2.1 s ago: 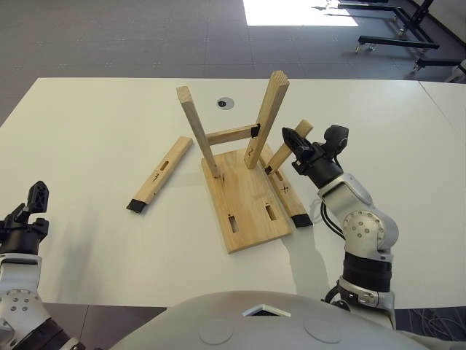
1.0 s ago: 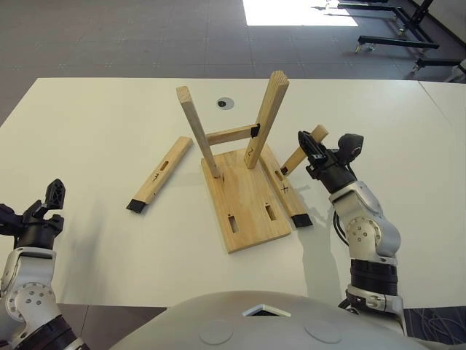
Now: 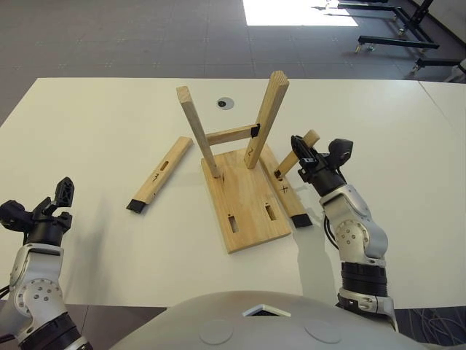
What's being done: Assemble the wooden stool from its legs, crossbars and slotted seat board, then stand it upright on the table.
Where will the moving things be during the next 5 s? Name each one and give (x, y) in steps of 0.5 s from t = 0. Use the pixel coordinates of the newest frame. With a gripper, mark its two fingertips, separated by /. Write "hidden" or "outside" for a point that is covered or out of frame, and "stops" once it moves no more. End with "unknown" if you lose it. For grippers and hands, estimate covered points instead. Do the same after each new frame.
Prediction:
short wooden crossbar: (296, 155) (300, 155) (306, 153) (312, 147) (312, 140) (302, 130) (318, 135) stops
wooden leg marked 4: (284, 185) (287, 185) (294, 181) (302, 174) (304, 166) (299, 158) (307, 160) stops
left gripper: (68, 177)/(49, 197) (71, 176)/(52, 196) (74, 171)/(55, 190) (80, 159)/(61, 177) (82, 151)/(63, 168) (81, 146)/(60, 163) (81, 145)/(60, 163) (87, 147)/(66, 163) (87, 144)/(66, 161) (90, 144)/(68, 161) (84, 150)/(63, 168)
right gripper: (292, 136)/(298, 148) (295, 136)/(301, 148) (301, 134)/(307, 143) (306, 131)/(314, 134) (305, 126)/(313, 124) (294, 117)/(301, 115) (312, 119)/(320, 118) (312, 119)/(320, 118) (301, 141)/(319, 141) (294, 142)/(325, 139) (304, 115)/(335, 109)

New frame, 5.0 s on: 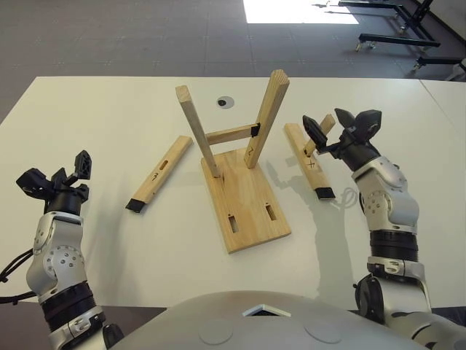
left gripper: (84, 150)/(63, 168) (81, 150)/(60, 168) (81, 163)/(60, 182) (88, 159)/(67, 177) (88, 161)/(66, 179) (90, 160)/(68, 179) (92, 160)/(71, 178) (94, 159)/(73, 177) (78, 145)/(59, 165) (50, 122)/(35, 146) (22, 100)/(10, 127)
right gripper: (304, 115)/(335, 109) (349, 0)/(393, 0) (297, 42)/(342, 42) (314, 0)/(359, 3) (322, 26)/(362, 32) (312, 28)/(354, 35) (322, 17)/(364, 20) (332, 5)/(375, 6) (343, 26)/(384, 24) (355, 69)/(393, 63) (367, 112)/(402, 103)

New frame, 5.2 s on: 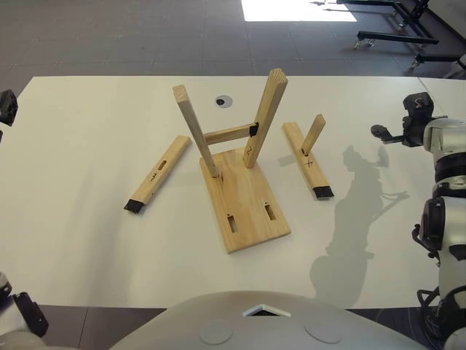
short wooden crossbar: (314, 135) (314, 135) (314, 135) (315, 135) (313, 136) (311, 136) (315, 135) (340, 101) (366, 55) hidden hidden
wooden leg marked 4: (309, 160) (309, 160) (309, 160) (309, 160) (307, 160) (304, 161) (307, 159) (322, 128) (336, 84) hidden hidden
left gripper: (10, 90)/(0, 119) (4, 102)/(0, 127) outside outside outside outside (2, 141)/(0, 161) (5, 119)/(0, 143) (9, 90)/(0, 120) outside outside
right gripper: (371, 129)/(406, 119) (350, 133)/(385, 119) (352, 148)/(379, 137) (331, 172)/(350, 157) (297, 181)/(323, 170) (294, 178)/(317, 170) (303, 173)/(320, 167) (318, 142)/(334, 140) (330, 101)/(345, 103) outside outside

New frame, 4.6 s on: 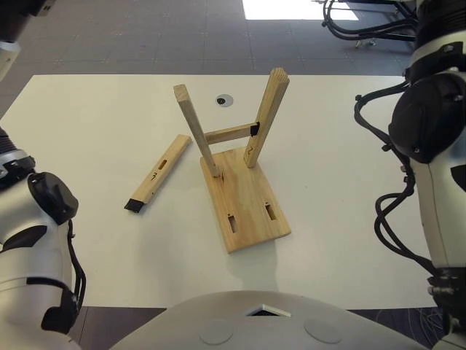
short wooden crossbar: hidden hidden hidden hidden hidden hidden hidden hidden hidden (208, 33) (238, 122)
wooden leg marked 4: hidden hidden hidden (197, 11) (188, 15) (187, 17) (174, 17) (159, 15) (119, 36) (123, 71) (180, 144)
left gripper: outside outside outside outside outside outside outside outside outside (120, 14)/(127, 37) (217, 123)/(204, 121)
right gripper: outside outside outside (175, 0)/(187, 0) (162, 0)/(174, 0) (159, 0)/(170, 0) (155, 2)/(165, 0) (205, 0)/(222, 0) (299, 75)/(310, 66) (328, 177)/(334, 155) (306, 213)/(307, 183)

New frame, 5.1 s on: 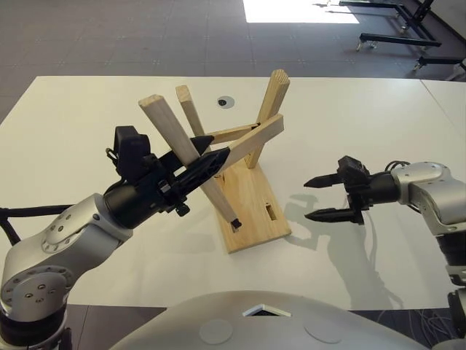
short wooden crossbar: (246, 144) (242, 147) (241, 145) (236, 139) (238, 140) (241, 144) (245, 147) (240, 149) (236, 150) (232, 149) (226, 137)
wooden leg marked 4: (190, 160) (189, 163) (187, 159) (183, 149) (188, 150) (196, 152) (204, 155) (199, 156) (194, 156) (188, 153) (180, 139)
slotted seat board with two attached legs: (240, 175) (240, 175) (237, 173) (235, 158) (235, 154) (235, 154) (235, 154) (233, 153) (231, 151) stops
left gripper: (230, 149)/(215, 137) (227, 152)/(212, 141) (224, 149)/(209, 138) (220, 141)/(205, 130) (223, 143)/(210, 131) (229, 148)/(216, 134) (234, 153)/(223, 137) (229, 155)/(219, 139) (224, 157)/(215, 140) (219, 156)/(210, 139) (212, 143)/(203, 126)
right gripper: (304, 216)/(304, 185) (285, 239)/(283, 196) (253, 245)/(252, 201) (240, 225)/(245, 181) (249, 207)/(255, 168) (262, 191)/(268, 157) (276, 175)/(280, 147) (274, 176)/(278, 148) (271, 178)/(276, 149) (269, 179)/(274, 151) (268, 183)/(273, 155)

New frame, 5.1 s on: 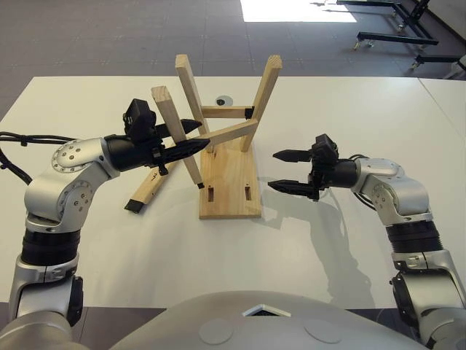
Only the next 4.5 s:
short wooden crossbar: (224, 135) (235, 144) (237, 146) (233, 144) (229, 142) (227, 129) (227, 135) (227, 147) (227, 158) (224, 156)
wooden leg marked 4: (178, 136) (190, 148) (192, 150) (187, 147) (185, 144) (180, 134) (179, 139) (179, 148) (179, 157) (175, 153)
left gripper: (210, 140)/(202, 124) (221, 150)/(212, 134) (223, 153)/(214, 136) (219, 151)/(211, 133) (216, 149)/(207, 130) (214, 136)/(203, 119) (212, 142)/(203, 125) (210, 154)/(205, 135) (208, 165)/(206, 145) (203, 160)/(203, 141)
right gripper: (267, 184)/(272, 155) (265, 182)/(270, 153) (264, 183)/(268, 154) (263, 186)/(266, 157) (263, 188)/(266, 159) (261, 189)/(265, 161) (259, 189)/(263, 162) (257, 190)/(261, 163) stops

